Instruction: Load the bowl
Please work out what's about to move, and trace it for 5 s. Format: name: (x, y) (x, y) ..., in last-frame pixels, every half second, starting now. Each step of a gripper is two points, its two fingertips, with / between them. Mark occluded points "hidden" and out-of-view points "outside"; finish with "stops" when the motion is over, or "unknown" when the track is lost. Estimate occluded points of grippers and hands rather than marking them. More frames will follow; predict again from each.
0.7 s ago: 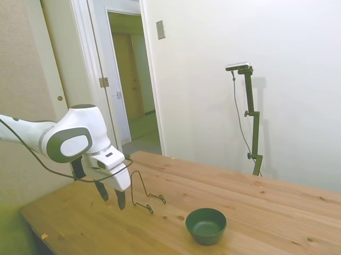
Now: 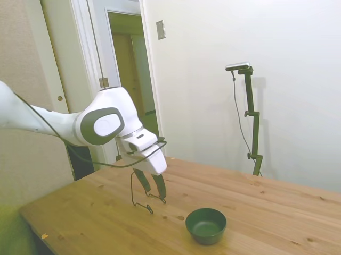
dark green bowl: (206, 226) (206, 226) (206, 226) (206, 226) (206, 226) (206, 226) (205, 226) (182, 193) (161, 178) (141, 169) (149, 173)
gripper: (163, 195)/(149, 189) (193, 200)/(178, 193) (197, 210)/(182, 203) (202, 218)/(186, 211) (203, 221)/(189, 213) (198, 218)/(189, 214) (195, 218)/(193, 217) (174, 185)/(174, 185) (134, 156)/(134, 156) (135, 156)/(135, 156) (142, 161)/(142, 161)

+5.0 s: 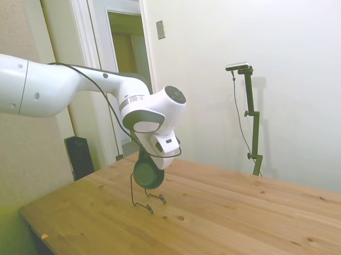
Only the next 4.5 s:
dark green bowl: (149, 173) (147, 177) (145, 181) (144, 185) (144, 188) (144, 188) (143, 187) (148, 191) stops
gripper: (142, 161)/(142, 161) (141, 163)/(141, 163) (138, 169)/(138, 169) (140, 175)/(140, 175) (139, 176)/(139, 176) (137, 177)/(137, 177) (137, 175)/(137, 175) (147, 178)/(147, 178) (145, 178)/(145, 178) (144, 186)/(140, 179)

